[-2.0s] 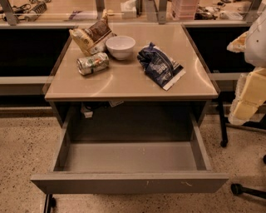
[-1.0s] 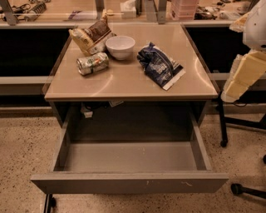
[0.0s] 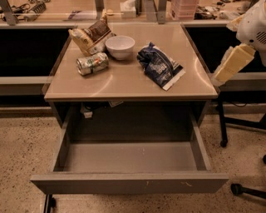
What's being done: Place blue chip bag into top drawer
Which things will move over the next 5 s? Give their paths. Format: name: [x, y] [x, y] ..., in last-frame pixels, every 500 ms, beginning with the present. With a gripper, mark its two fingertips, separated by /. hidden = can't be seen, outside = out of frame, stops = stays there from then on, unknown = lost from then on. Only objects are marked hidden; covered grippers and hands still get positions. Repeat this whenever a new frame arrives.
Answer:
robot gripper: [215, 82]/[220, 75] [206, 69]/[211, 64] [197, 65]/[202, 60] [189, 64]/[195, 59] [182, 66]/[187, 61] [174, 67]/[179, 63] [164, 68]/[170, 64] [160, 69]/[166, 65] [157, 69]/[163, 65] [158, 66]/[161, 64] [159, 65]/[161, 63]

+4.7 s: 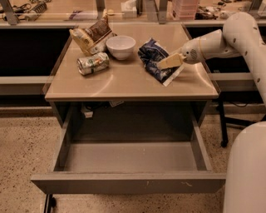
blue chip bag: [160, 62] [160, 62] [160, 63] [167, 58] [166, 66] [163, 75] [161, 84] [156, 98] [156, 113] [159, 125] [162, 134]
robot gripper: [158, 66]/[160, 64] [159, 65]/[161, 63] [158, 66]/[160, 64] [165, 62]/[167, 60] [165, 69]/[167, 67] [162, 79]/[164, 76] [160, 88]/[161, 85] [155, 102]/[157, 99] [155, 117]/[157, 114] [158, 130]/[160, 127] [160, 138]/[162, 135]

